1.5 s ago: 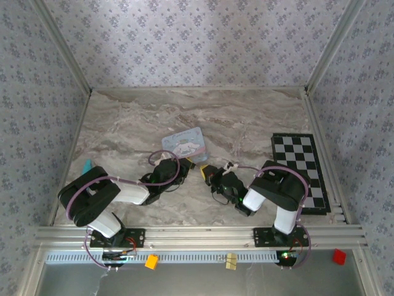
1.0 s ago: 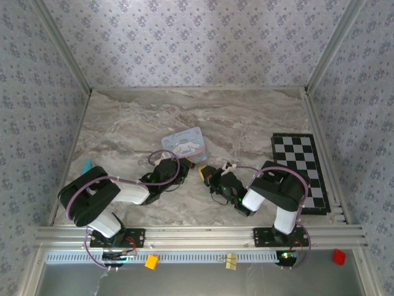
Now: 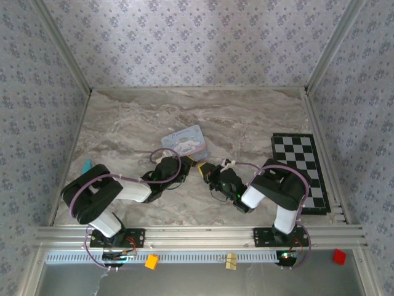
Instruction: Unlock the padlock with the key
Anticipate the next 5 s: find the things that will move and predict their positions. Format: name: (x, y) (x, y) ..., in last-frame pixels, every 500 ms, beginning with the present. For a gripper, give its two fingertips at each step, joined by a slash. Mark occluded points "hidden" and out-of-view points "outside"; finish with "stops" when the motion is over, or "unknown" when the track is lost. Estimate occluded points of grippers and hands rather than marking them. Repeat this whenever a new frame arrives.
small black padlock: (194, 163) (195, 162) (195, 164) (191, 164) (189, 165) (188, 167) stops
small silver key: (198, 165) (199, 164) (198, 168) (193, 168) (190, 170) (189, 173) stops
robot's left gripper: (192, 162)/(193, 160) (193, 161)/(194, 159) (193, 162)/(193, 160) (188, 161)/(189, 159) (187, 163)/(188, 162) (187, 166)/(188, 164) stops
robot's right gripper: (200, 165)/(200, 165) (200, 164)/(200, 165) (199, 168)/(201, 175) (205, 169)/(212, 171) (209, 179)/(216, 173) (196, 178)/(200, 172) (190, 176)/(194, 171) (191, 173)/(193, 170) stops

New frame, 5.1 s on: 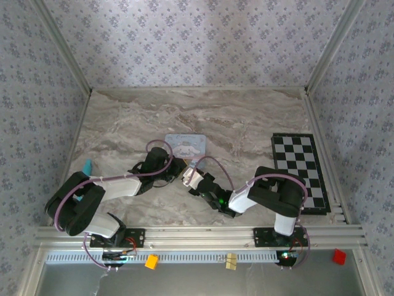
light blue cartoon tin box: (185, 151) (185, 151) (185, 151) (185, 151) (186, 151) (186, 152) (187, 152) (192, 150) (197, 147) stops
small black padlock: (187, 169) (187, 169) (187, 169) (188, 169) (191, 172) (193, 173) (194, 172) (200, 170) (207, 167) stops
small silver key: (187, 175) (187, 175) (189, 175) (190, 175) (194, 177) (195, 178) (196, 177) (202, 176) (210, 174) stops
robot's left gripper: (186, 166)/(187, 165) (186, 166)/(187, 165) (186, 166)/(187, 165) (186, 167)/(187, 166) (183, 169)/(190, 162) (158, 156)/(169, 149) (159, 154)/(171, 149) (174, 162)/(185, 159) (180, 165)/(191, 163) stops
robot's right gripper: (189, 172)/(192, 169) (190, 172)/(192, 170) (190, 172)/(190, 171) (191, 173)/(191, 173) (195, 177)/(195, 177) (196, 178)/(196, 178) (196, 179)/(196, 179) (203, 173)/(203, 173) (210, 174)/(210, 174) (211, 174)/(214, 175) (214, 168)/(220, 168)

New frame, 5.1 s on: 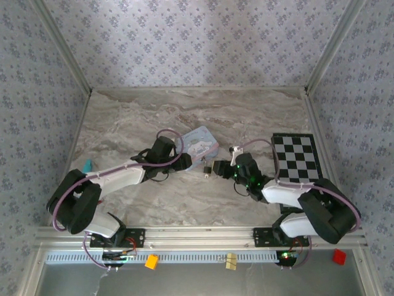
small black padlock: (207, 169) (207, 169) (207, 168) (207, 168) (206, 167) (207, 167) (210, 167) (212, 169) (215, 166) (218, 164) (236, 173)
small silver key: (207, 176) (207, 176) (206, 176) (206, 175) (205, 175) (204, 174) (208, 174) (208, 176) (211, 172) (215, 169) (234, 179)
robot's left gripper: (179, 164)/(190, 161) (179, 164)/(190, 161) (179, 164)/(189, 161) (178, 164)/(189, 161) (178, 164)/(189, 161) (178, 164)/(188, 161) (177, 164)/(187, 161) (181, 152)/(192, 149) (180, 153)/(192, 150) (180, 153)/(191, 150) (173, 155)/(185, 153)
robot's right gripper: (214, 163)/(221, 163) (208, 165)/(213, 165) (203, 162)/(207, 162) (202, 162)/(203, 162) (207, 162)/(207, 162) (208, 160)/(208, 160) (213, 161)/(213, 161) (213, 163)/(213, 163) (218, 158)/(219, 158) (220, 157)/(220, 157) (237, 166)/(237, 166)

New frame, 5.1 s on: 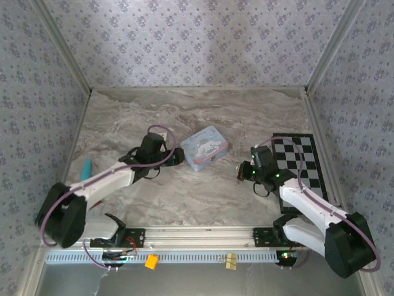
small black padlock: (240, 176) (246, 187) (244, 189) stops
small silver key: (238, 182) (244, 194) (243, 196) (242, 197) (245, 197) stops
robot's left gripper: (169, 156)/(182, 154) (138, 160)/(153, 157) (133, 161)/(149, 159) (133, 161)/(148, 159) (131, 161)/(147, 159) (124, 161)/(142, 157) (107, 151)/(129, 143) (97, 155)/(120, 147) (109, 146)/(131, 144) (110, 143)/(131, 140) (110, 142)/(131, 140)
robot's right gripper: (241, 169)/(241, 169) (246, 180)/(246, 180) (242, 185)/(242, 185) (241, 185)/(242, 185) (241, 184)/(244, 184) (241, 171)/(252, 171) (252, 149)/(276, 150) (263, 149)/(287, 151) (265, 148)/(288, 150) (261, 145)/(283, 143) (263, 141)/(284, 142)

